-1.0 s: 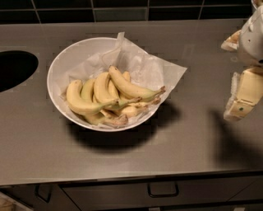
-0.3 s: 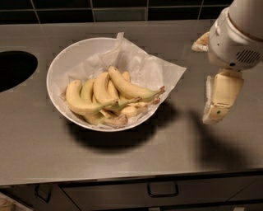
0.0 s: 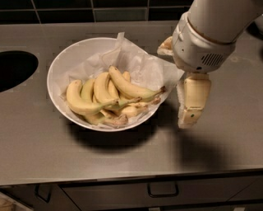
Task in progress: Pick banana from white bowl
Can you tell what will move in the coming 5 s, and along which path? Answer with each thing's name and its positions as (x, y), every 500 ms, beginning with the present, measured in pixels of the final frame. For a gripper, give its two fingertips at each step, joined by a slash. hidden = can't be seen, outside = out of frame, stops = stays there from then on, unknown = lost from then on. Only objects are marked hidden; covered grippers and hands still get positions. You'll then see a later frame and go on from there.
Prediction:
robot gripper with beige fingers: (184, 126)/(159, 52) (172, 121)/(147, 48) (143, 108)/(118, 40) (126, 105)/(107, 43) (119, 106)/(103, 52) (110, 108)/(97, 64) (104, 110)/(92, 74) (96, 113)/(85, 75) (94, 115)/(84, 77) (98, 116)/(90, 80) (99, 115)/(94, 81)

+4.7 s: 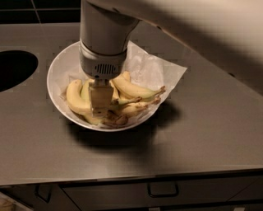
curved yellow banana: (83, 104) (83, 104) (83, 104) (83, 104) (83, 104) (83, 104) (83, 104) (83, 104) (83, 104) (83, 102) (93, 92)
robot gripper with beige fingers: (99, 116)/(94, 80) (98, 115)/(94, 81) (94, 112)/(89, 80) (93, 112)/(89, 80) (94, 115)/(89, 83) (94, 118)/(90, 87) (94, 122)/(90, 91) (93, 120)/(91, 96) (93, 118)/(92, 101) (94, 114)/(92, 101) (103, 102)/(100, 88)

